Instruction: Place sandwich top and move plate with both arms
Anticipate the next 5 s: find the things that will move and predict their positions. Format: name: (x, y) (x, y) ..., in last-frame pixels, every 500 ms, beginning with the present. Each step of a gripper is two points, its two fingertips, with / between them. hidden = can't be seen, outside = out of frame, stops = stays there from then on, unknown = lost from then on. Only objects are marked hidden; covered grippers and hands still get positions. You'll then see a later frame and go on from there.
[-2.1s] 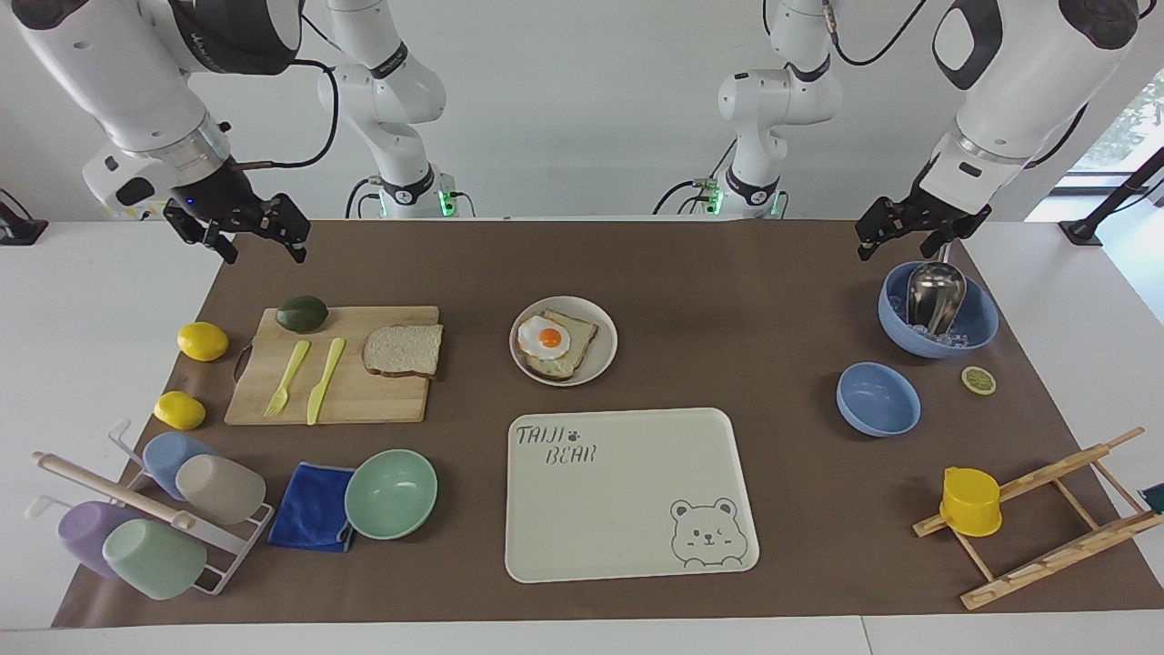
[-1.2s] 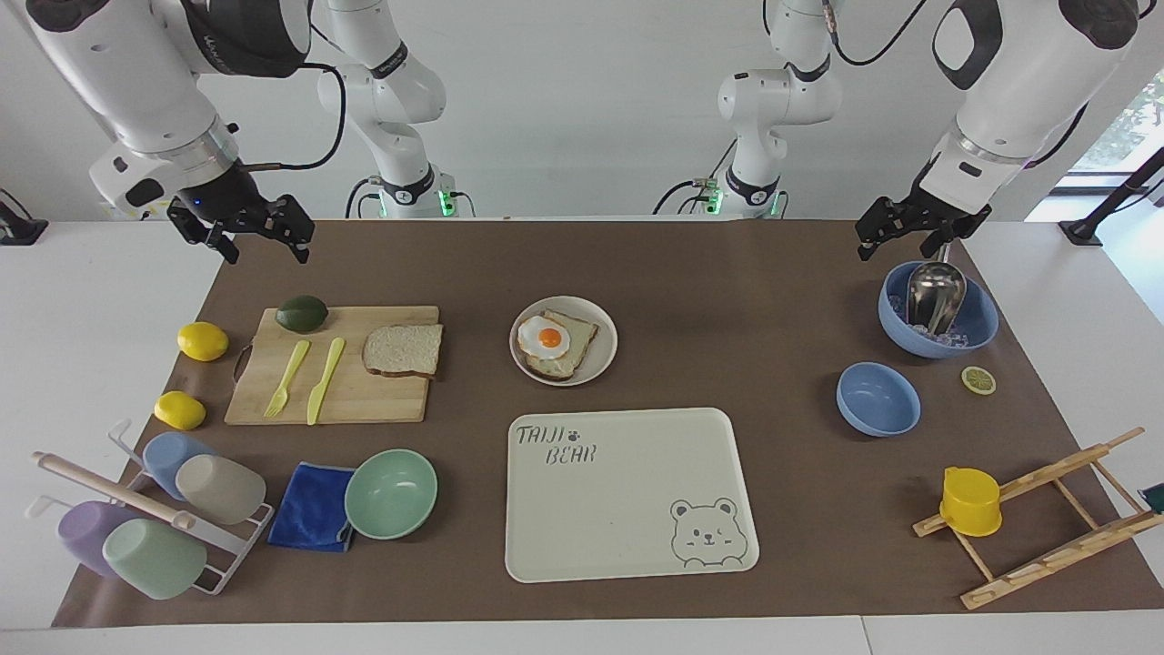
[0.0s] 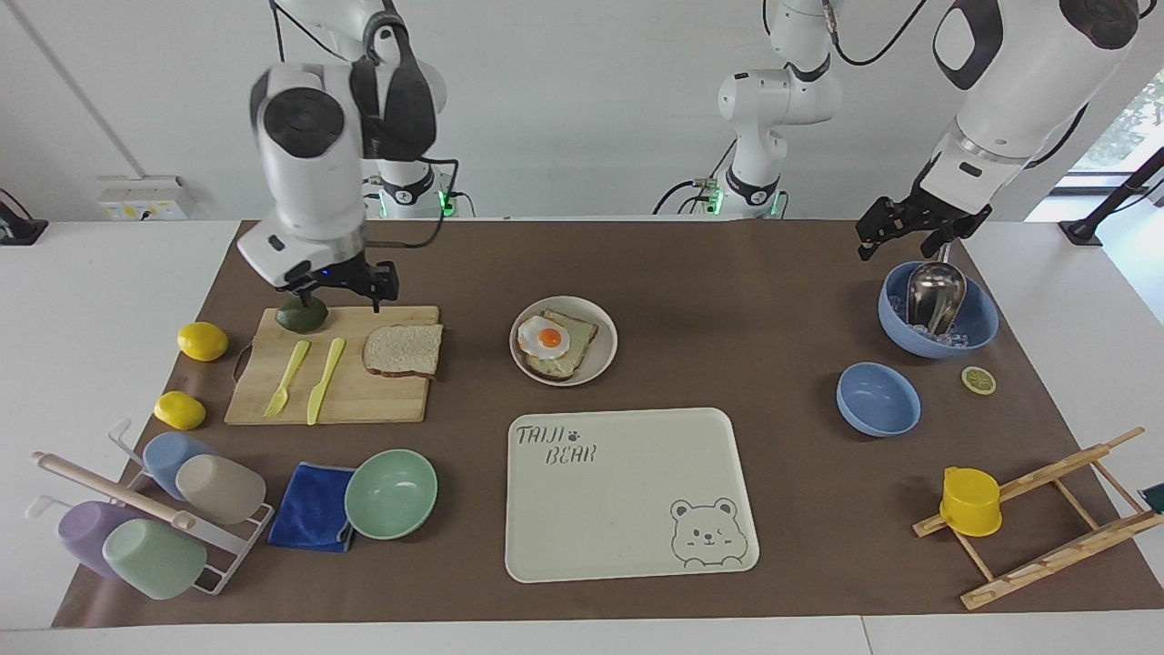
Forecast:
plain bread slice: (402, 349) (402, 349) (400, 349) (400, 349) (399, 349) (398, 349) (398, 348) (440, 333) (501, 311) (534, 316) (548, 335)
robot's left gripper: (868, 255)/(926, 252) (867, 255)/(925, 252) (867, 255)/(925, 252) (867, 255)/(925, 252) (868, 255)/(926, 252) (868, 255)/(926, 252) (869, 255)/(927, 252) (870, 255)/(928, 252) (885, 256)/(941, 250) (902, 257)/(955, 249) (904, 258)/(956, 250)
robot's right gripper: (326, 312)/(389, 318) (429, 346)/(476, 358) (406, 356)/(453, 369) (407, 350)/(453, 364) (411, 350)/(442, 359) (415, 348)/(435, 354) (421, 349)/(426, 351) (458, 318)/(462, 319) (533, 302)/(537, 302) (561, 316)/(564, 317) (571, 329)/(583, 330)

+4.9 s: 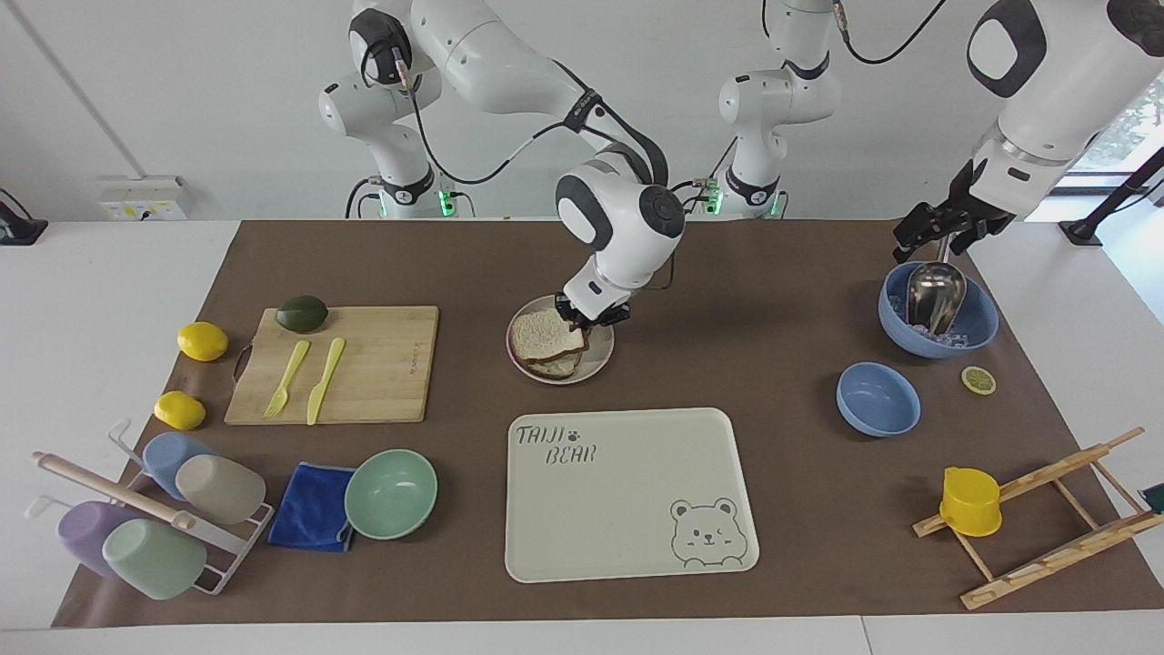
plain bread slice: (547, 335) (553, 335) (555, 335) (555, 335) (555, 335) (555, 335) (555, 335) (561, 336) (566, 348) (574, 353) (620, 388)
round white plate: (560, 340) (560, 340) (560, 340) (560, 340) (560, 340) (560, 340) (560, 340) (565, 340) (567, 346) (576, 349) (618, 380)
sandwich base bread slice: (558, 344) (558, 344) (558, 344) (558, 344) (558, 344) (558, 344) (558, 344) (563, 346) (567, 353) (576, 356) (617, 389)
robot's left gripper: (903, 257)/(956, 249) (892, 268)/(944, 261) (829, 296)/(881, 292) (735, 325)/(783, 327) (657, 351)/(703, 355) (614, 355)/(658, 361) (601, 347)/(641, 352) (611, 349)/(620, 350) (616, 346)/(618, 346) (632, 346)/(633, 346) (674, 371)/(676, 371)
robot's right gripper: (571, 329)/(579, 330) (567, 324)/(599, 328) (457, 333)/(513, 342) (284, 284)/(350, 292) (246, 243)/(311, 246) (228, 249)/(293, 251) (197, 259)/(259, 260) (203, 256)/(265, 259) stops

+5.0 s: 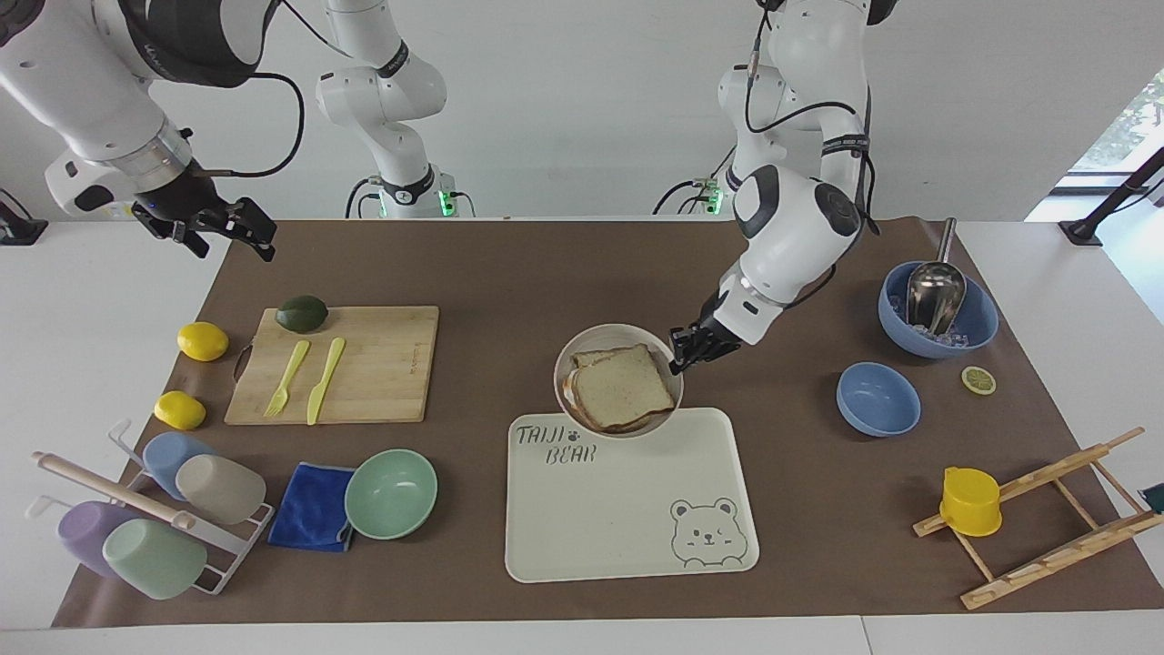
plain bread slice: (620, 388) (635, 469) (644, 497) stops
round white plate: (618, 380) (626, 459) (637, 489) stops
sandwich base bread slice: (617, 389) (624, 466) (633, 493) (625, 496) stops
robot's left gripper: (674, 371)/(676, 371) (684, 443)/(686, 442) (689, 471)/(691, 470) (681, 471)/(685, 470) (672, 462)/(709, 452) (731, 430)/(771, 418) (804, 379)/(853, 365) (880, 296)/(933, 287) (857, 267)/(914, 262) (854, 269)/(913, 265) (849, 246)/(907, 242)
robot's right gripper: (206, 252)/(267, 256) (211, 253)/(274, 256) (225, 253)/(293, 255) stops

